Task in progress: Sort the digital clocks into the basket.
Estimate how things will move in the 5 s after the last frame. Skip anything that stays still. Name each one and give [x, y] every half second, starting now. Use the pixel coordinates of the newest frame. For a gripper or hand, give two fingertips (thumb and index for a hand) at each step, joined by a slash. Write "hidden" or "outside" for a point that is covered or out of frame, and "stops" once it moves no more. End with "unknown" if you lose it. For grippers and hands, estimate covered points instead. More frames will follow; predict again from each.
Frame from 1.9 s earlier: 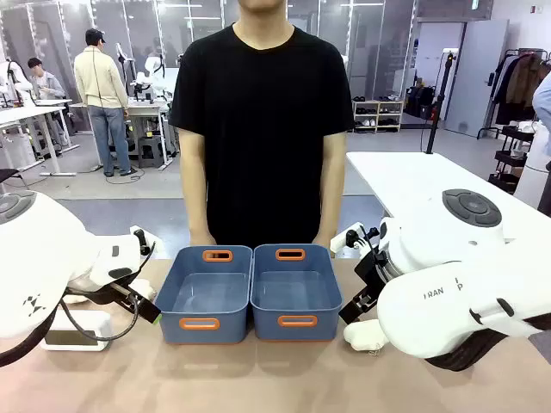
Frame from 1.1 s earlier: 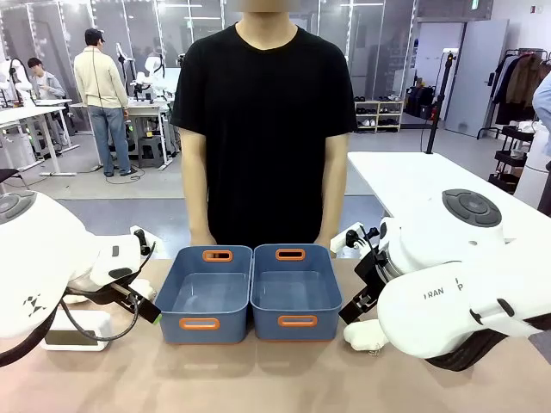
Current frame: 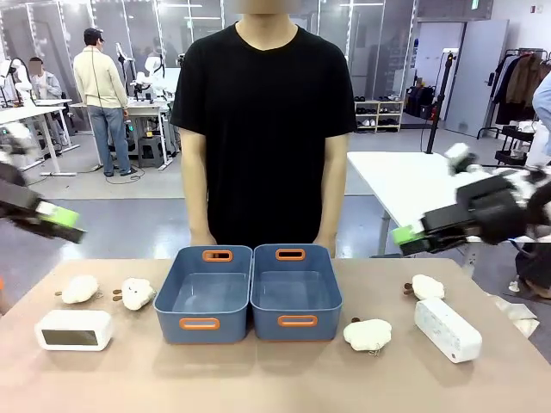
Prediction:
white plush keychain: [426, 288] [426, 288] [426, 288] [426, 288] [425, 289] [408, 281] [382, 267] [345, 262] [290, 275] [234, 288] [212, 293]
hand on the left: [214, 260]/[207, 271] [215, 260]/[207, 271] [216, 260]/[208, 271] [227, 257]/[219, 269] [239, 253]/[232, 264] [243, 252]/[237, 262] [242, 255]/[236, 265] [233, 256]/[227, 266] [218, 256]/[212, 267] [203, 257]/[197, 268] [199, 260]/[193, 271]
hand on the right: [314, 257]/[321, 269] [317, 256]/[324, 268] [320, 256]/[327, 267] [389, 249]/[402, 262] [408, 277]/[427, 283] [390, 286]/[411, 291] [370, 266]/[389, 280] [341, 250]/[354, 266] [286, 245]/[291, 257] [231, 241]/[228, 247] [242, 240]/[238, 244]
robot's left gripper: [65, 222]/[77, 238] outside outside outside outside outside outside outside outside outside outside
robot's right gripper: [405, 251]/[401, 235] [546, 276]/outside outside outside stops

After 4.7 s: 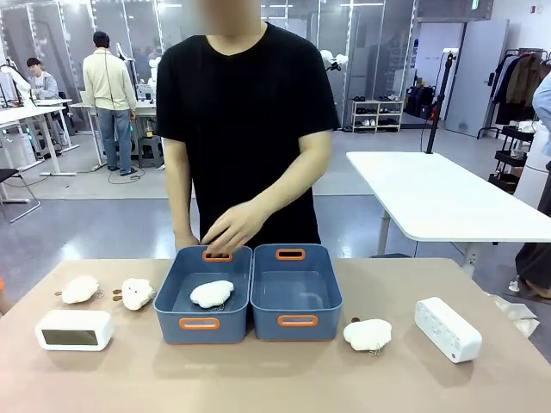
white plush keychain: [135, 293] [135, 293] [135, 293] [135, 293] [135, 293] [135, 293] [136, 295] [136, 297] [156, 281] [180, 260] [208, 291]
hand on the left: [197, 257]/[191, 268] [200, 262]/[194, 272] [203, 266]/[197, 276] [196, 261]/[190, 270] [185, 253]/[180, 261] [174, 246]/[171, 251] [159, 271]/[149, 277] [143, 305]/[125, 311] [164, 291]/[148, 301] [194, 264]/[182, 280] [231, 291]/[220, 304]
hand on the right: [209, 239]/[202, 244] [263, 240]/[261, 245] [317, 242]/[320, 247] [329, 246]/[333, 252] [330, 251]/[335, 259] [331, 256]/[337, 265] [318, 252]/[323, 261] [300, 245]/[306, 254] [305, 246]/[311, 255] [315, 248]/[322, 257] [323, 248]/[329, 257]
robot's left gripper: outside outside outside/[19, 283] [30, 342]/[61, 306] [58, 341]/[79, 308] [77, 348]/[89, 326] [77, 343]/[79, 339] [73, 349]/[83, 331] stops

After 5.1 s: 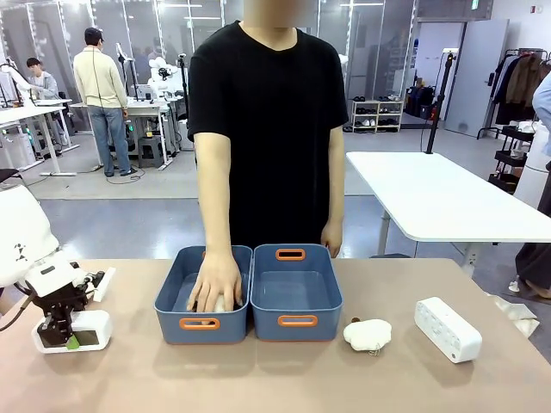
white digital clock: [72, 332] [70, 319] [68, 305] [126, 273] [217, 256] [277, 266] [288, 287] [287, 296] stops
hand on the left: [239, 304]/[228, 314] [216, 281]/[207, 290] [193, 259]/[187, 266] [185, 248]/[180, 257] [193, 252]/[187, 262] [211, 256]/[204, 267] [235, 253]/[228, 264] [248, 247]/[241, 257] [252, 243]/[245, 251] [251, 238]/[243, 243] [242, 230]/[239, 236]
hand on the right: [324, 248]/[330, 257] [318, 248]/[324, 258] [312, 249]/[318, 259] [306, 245]/[312, 255] [306, 245]/[312, 254] [314, 250]/[320, 259] [332, 255]/[339, 263] [345, 253]/[349, 261] [342, 247]/[339, 256] [365, 277]/[370, 293] [354, 319]/[365, 336]
robot's left gripper: [73, 349]/[83, 331] [73, 349]/[82, 331] [65, 324]/[75, 305] [105, 296]/[113, 279] [239, 267]/[238, 253] [286, 271]/[280, 259] [299, 296]/[291, 284] [296, 303]/[284, 285] [298, 290]/[285, 272] [249, 245]/[233, 239] [128, 225]/[114, 231]

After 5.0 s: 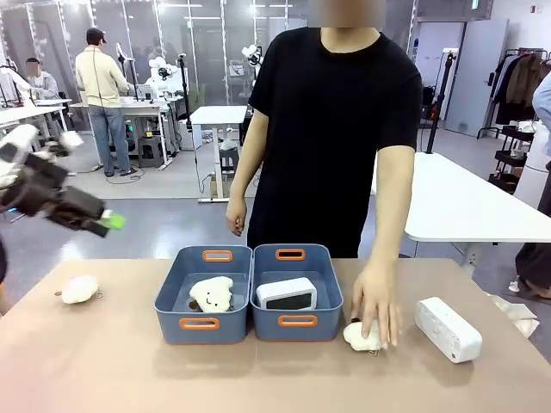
white plush keychain: [368, 335] [372, 305] [376, 275] [358, 243] [286, 240] [202, 277] [196, 285] [189, 293] stops
hand on the left: [242, 230]/[239, 236] [246, 235]/[242, 241] [250, 241]/[245, 247] [249, 246]/[244, 252] [226, 246]/[220, 254] [190, 243]/[184, 251] [200, 248]/[194, 257] [211, 252]/[204, 262] [222, 254]/[214, 264] [221, 258]/[213, 268] [201, 265]/[195, 275]
hand on the right: [354, 319]/[365, 336] [357, 295]/[368, 312] [359, 270]/[372, 287] [340, 239]/[352, 257] [269, 233]/[273, 250] [197, 264]/[190, 278] [231, 241]/[225, 254] [264, 218]/[261, 229] [321, 234]/[321, 243] [350, 245]/[352, 253] [336, 249]/[339, 256]
robot's left gripper: [128, 225]/[114, 231] outside [6, 254]/[1, 273] [2, 254]/outside stops
robot's right gripper: outside outside outside outside outside [540, 289]/[523, 298] [453, 290]/[424, 300] [459, 306]/[429, 317] [470, 320]/[439, 331] [447, 336]/[444, 337] [445, 332]/[438, 334]

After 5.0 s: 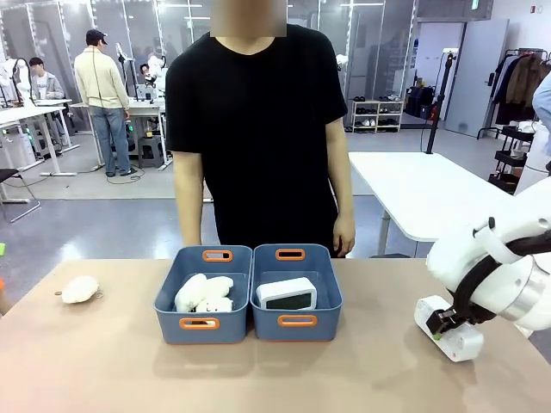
white digital clock: [449, 329] [401, 279] [350, 256] [320, 276] [312, 289] [306, 297] [303, 302] stops
white plush keychain: [79, 290] [79, 290] [79, 290] [79, 290] [90, 289] [109, 286] [136, 270] [179, 250] [219, 292] [222, 291] [223, 289]
hand on the left: [201, 265]/[195, 275] [205, 254]/[197, 263] [176, 246]/[167, 253] [114, 263]/[89, 265] [103, 278]/[70, 283] [121, 281]/[91, 294] [148, 266]/[124, 287] [193, 243]/[177, 268] [238, 288]/[229, 304] [242, 283]/[233, 299] [232, 262]/[225, 275]
hand on the right: [336, 249]/[339, 256] [350, 241]/[354, 251] [352, 239]/[356, 250] [322, 242]/[328, 253] [305, 245]/[311, 256] [303, 247]/[309, 258] [308, 249]/[314, 260] [321, 250]/[327, 260] [327, 250]/[333, 259] [333, 253]/[337, 260] [330, 254]/[335, 263]
robot's right gripper: [445, 332]/[438, 334] [420, 277]/[404, 277] [343, 266]/[325, 262] [331, 270]/[306, 264] [335, 268]/[302, 260] [367, 258]/[333, 248] [363, 261]/[329, 253] [362, 259]/[328, 251] [380, 251]/[356, 229] [538, 261]/outside outside

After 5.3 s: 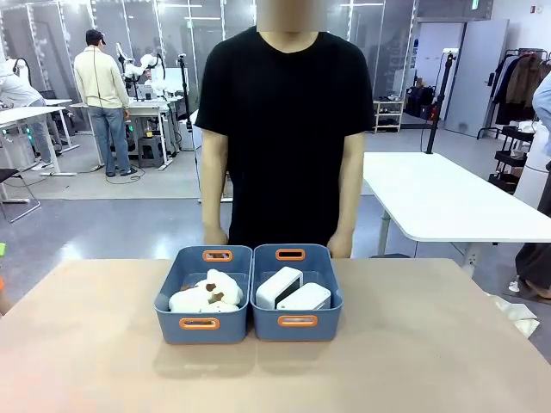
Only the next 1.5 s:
hand on the left: [226, 250]/[220, 261] [219, 258]/[212, 268] [211, 263]/[204, 273] [210, 265]/[203, 275]
hand on the right: [328, 255]/[334, 264] [320, 248]/[328, 257] [317, 247]/[326, 257] [313, 250]/[321, 260]

